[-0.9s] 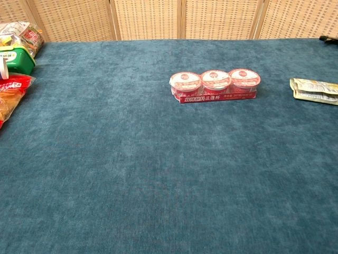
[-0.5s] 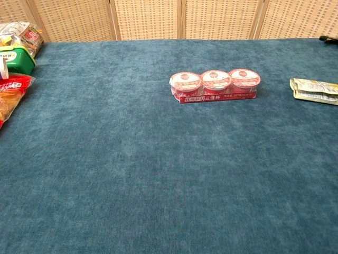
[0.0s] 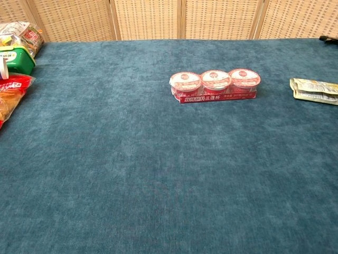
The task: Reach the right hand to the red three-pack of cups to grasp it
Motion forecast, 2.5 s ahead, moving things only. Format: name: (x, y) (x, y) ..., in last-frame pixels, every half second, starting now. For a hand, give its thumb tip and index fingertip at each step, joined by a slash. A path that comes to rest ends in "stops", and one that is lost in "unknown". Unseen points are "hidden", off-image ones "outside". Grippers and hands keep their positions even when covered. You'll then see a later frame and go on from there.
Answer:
red three-pack of cups: (215, 86) (215, 86) (215, 86) (215, 86) (225, 65) (232, 49)
right robot hand: outside (246, 84)/(223, 33) (227, 90)/(209, 48) (221, 98)/(205, 63) (226, 75)/(218, 44) (230, 58)/(227, 28)

